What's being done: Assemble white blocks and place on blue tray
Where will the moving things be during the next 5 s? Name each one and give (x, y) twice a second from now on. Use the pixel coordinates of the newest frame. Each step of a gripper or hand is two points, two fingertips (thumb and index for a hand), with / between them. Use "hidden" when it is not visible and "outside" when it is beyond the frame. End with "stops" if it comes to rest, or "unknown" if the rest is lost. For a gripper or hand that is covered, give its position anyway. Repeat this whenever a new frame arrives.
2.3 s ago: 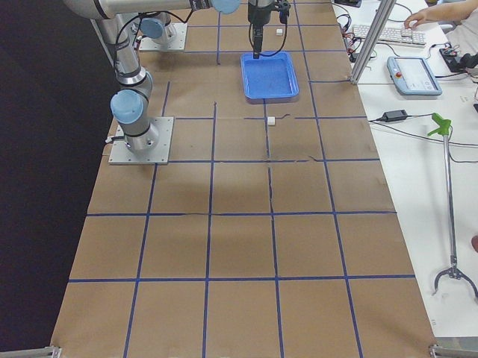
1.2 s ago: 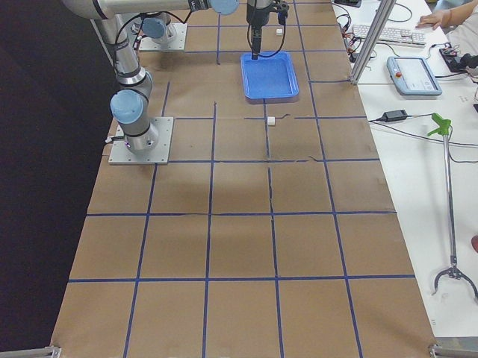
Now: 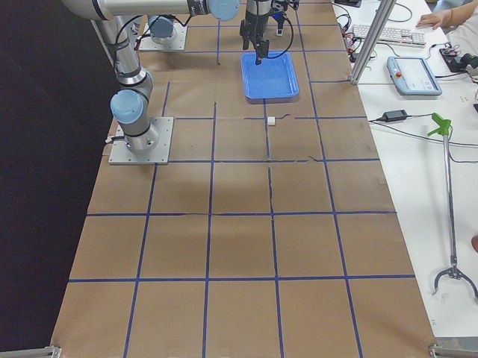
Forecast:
small white block: (279, 32) (279, 32) (279, 37) (278, 42) (276, 48) (269, 59) (264, 67) (263, 70) stops
robot's left gripper: (279, 24)/(279, 32) (279, 29)/(279, 37) (279, 30)/(279, 34) (282, 33)/(280, 37) (277, 52)/(271, 54) (268, 63)/(262, 64) (267, 67)/(261, 68) (266, 71)/(260, 71) (264, 73)/(258, 73) (269, 71)/(255, 72) (269, 51)/(253, 53)
robot's right gripper: (246, 50)/(257, 64) (245, 60)/(266, 67) (249, 73)/(272, 75) (253, 83)/(274, 86) (256, 100)/(276, 102) (257, 114)/(276, 114) (259, 119)/(278, 119) (260, 118)/(279, 118) (261, 118)/(278, 119) (265, 119)/(275, 120) (269, 119)/(276, 119)

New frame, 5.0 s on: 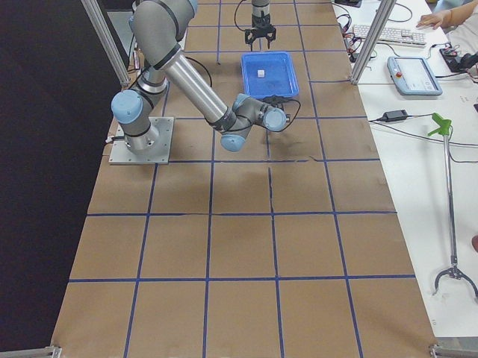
human hand: (424, 27)/(416, 26) (426, 27)/(418, 26) (428, 27)/(421, 25) (431, 26)/(425, 24) (435, 25)/(430, 22) (437, 24)/(432, 21) (438, 24)/(433, 20) (438, 22)/(433, 18) stops
robot's left gripper: (268, 49)/(253, 51) (261, 16)/(246, 19) (258, 0)/(248, 9) outside outside stops
robot's right gripper: (270, 119)/(277, 119) (276, 109)/(283, 109) (270, 88)/(277, 87) (266, 71)/(273, 71) (263, 74)/(270, 74) (259, 78)/(266, 77) stops

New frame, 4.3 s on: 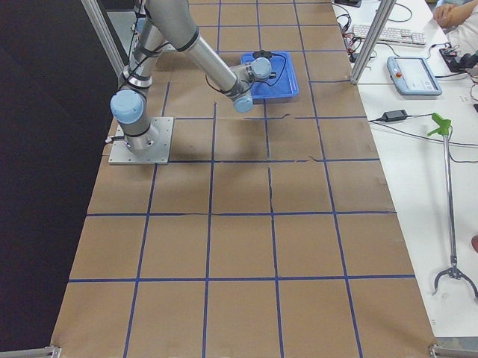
human hand: (438, 19)/(434, 15) (438, 19)/(434, 15) (438, 19)/(434, 15) (439, 18)/(434, 13) (439, 16)/(437, 10) (441, 11)/(445, 3) (440, 14)/(441, 7) (439, 16)/(436, 10) (438, 17)/(435, 12) (438, 19)/(433, 15) (432, 27)/(425, 23)
robot's right gripper: (258, 76)/(265, 76) (258, 77)/(264, 77) (258, 77)/(264, 77) (258, 77)/(264, 77) (256, 76)/(266, 77) (256, 75)/(267, 76) (255, 74)/(265, 74) (255, 72)/(268, 72) (265, 65)/(282, 67) (267, 59)/(285, 64) (263, 53)/(278, 65)

